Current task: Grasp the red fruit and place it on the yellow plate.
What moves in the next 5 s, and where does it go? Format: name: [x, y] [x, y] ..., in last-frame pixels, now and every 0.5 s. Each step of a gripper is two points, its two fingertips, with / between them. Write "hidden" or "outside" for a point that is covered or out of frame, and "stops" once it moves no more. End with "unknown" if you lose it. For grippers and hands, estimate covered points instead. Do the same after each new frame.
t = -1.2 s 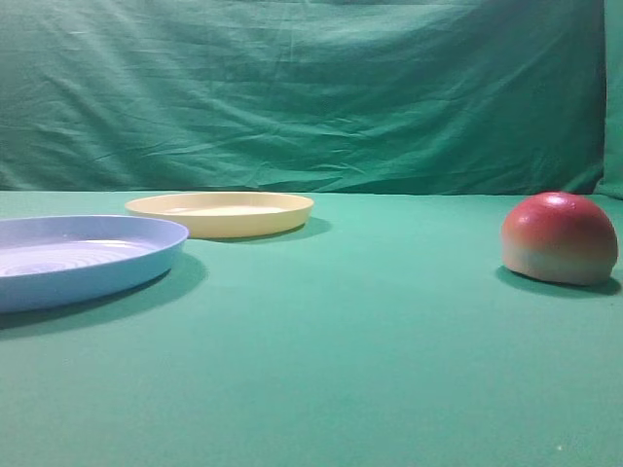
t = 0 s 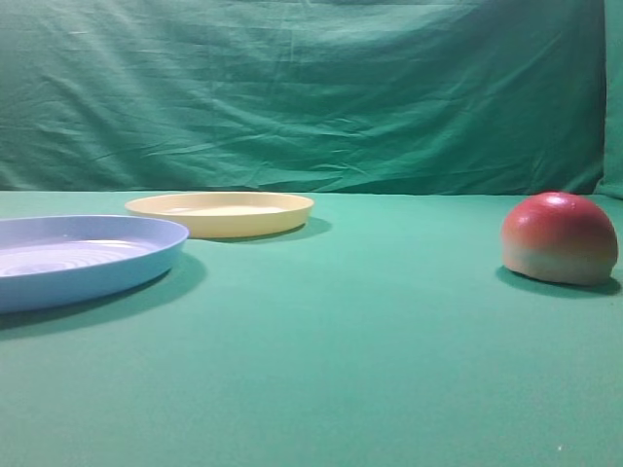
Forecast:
red fruit: [560, 238] [560, 238] [560, 238] [560, 238] [560, 238] [560, 238] [559, 239] [447, 115] [319, 109] [236, 161] [227, 193]
black robot gripper: outside outside outside outside [572, 112]/[621, 99] [518, 185]/[603, 171] [502, 256]/[598, 232] [404, 133]/[477, 114] [284, 123]/[344, 109] [204, 149]/[267, 137] [194, 126]/[271, 118]

